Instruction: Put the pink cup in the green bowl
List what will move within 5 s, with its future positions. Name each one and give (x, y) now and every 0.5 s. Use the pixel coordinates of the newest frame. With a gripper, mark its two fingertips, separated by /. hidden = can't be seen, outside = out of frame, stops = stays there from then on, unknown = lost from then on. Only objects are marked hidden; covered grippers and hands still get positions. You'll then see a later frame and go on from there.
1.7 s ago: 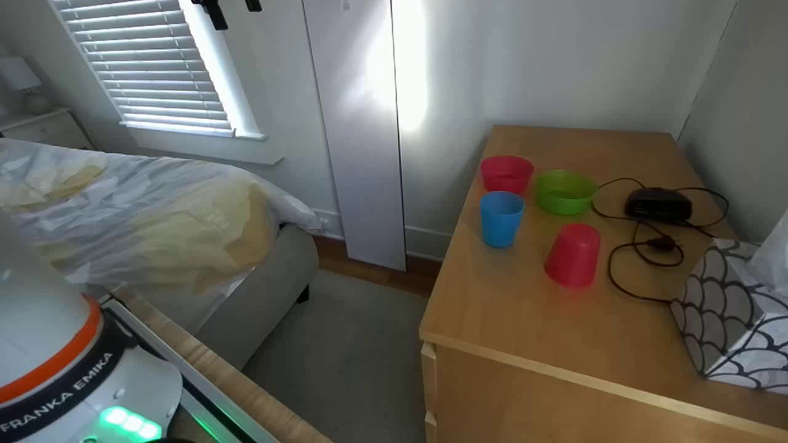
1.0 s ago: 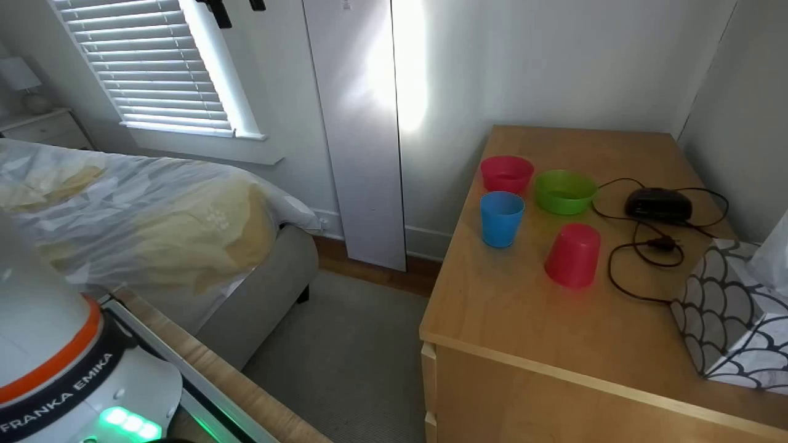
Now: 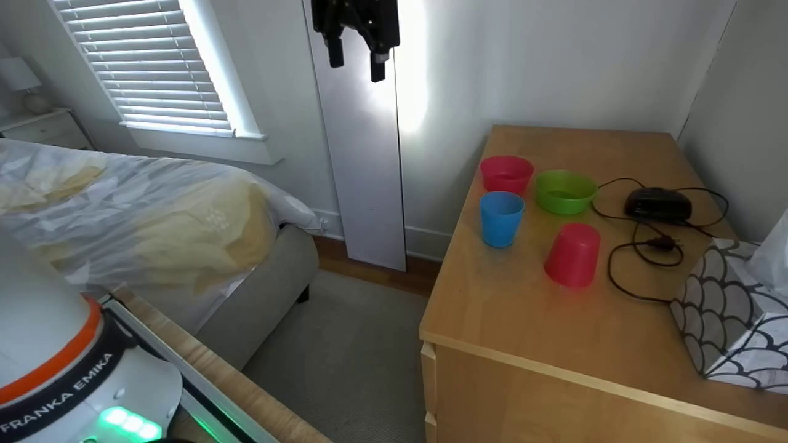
gripper: (379, 81)/(340, 69) (455, 86)/(415, 70) (488, 98)/(452, 82) (498, 112)/(463, 95) (537, 161)/(503, 141) (558, 204)/(529, 182) (580, 234)/(554, 206) (588, 240)/(564, 211) (588, 254)/(568, 222) (592, 249)/(579, 225) (588, 243)/(576, 221)

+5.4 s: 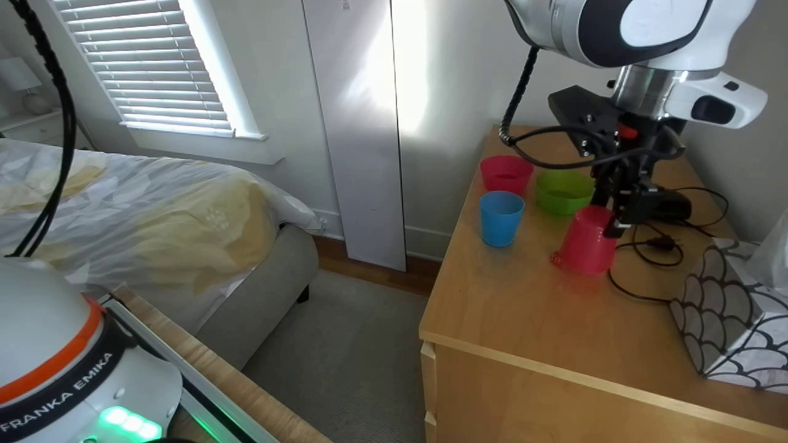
pink cup: (589, 241) (609, 163) (583, 106) (567, 117) (566, 138) (567, 154) (568, 161) (567, 164) (565, 171) (565, 178) (568, 184)
gripper: (613, 236)/(598, 212) (639, 152)/(616, 131) (607, 90)/(585, 76) (587, 106)/(566, 94) (586, 129)/(566, 117) (588, 145)/(570, 133) (587, 154)/(570, 142) (587, 154)/(570, 142) (579, 166)/(563, 153) (583, 173)/(567, 160) (595, 166)/(569, 148)

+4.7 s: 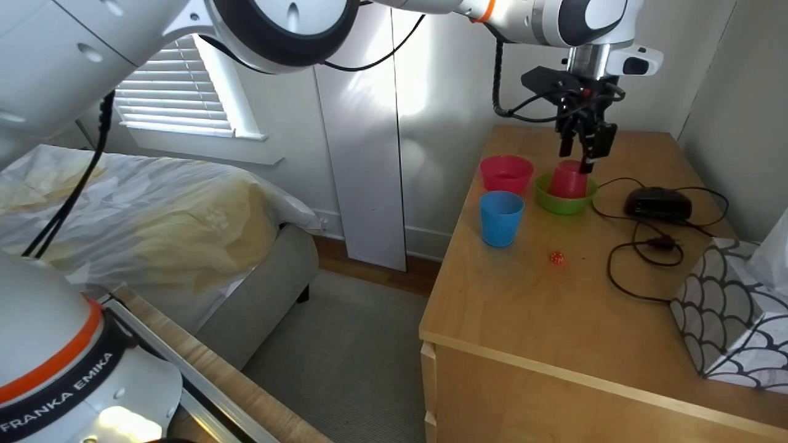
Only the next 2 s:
gripper: (586, 174)/(566, 159) (600, 158)/(571, 141) (593, 135)/(559, 124) (552, 141)/(520, 132) (559, 135)/(523, 126)

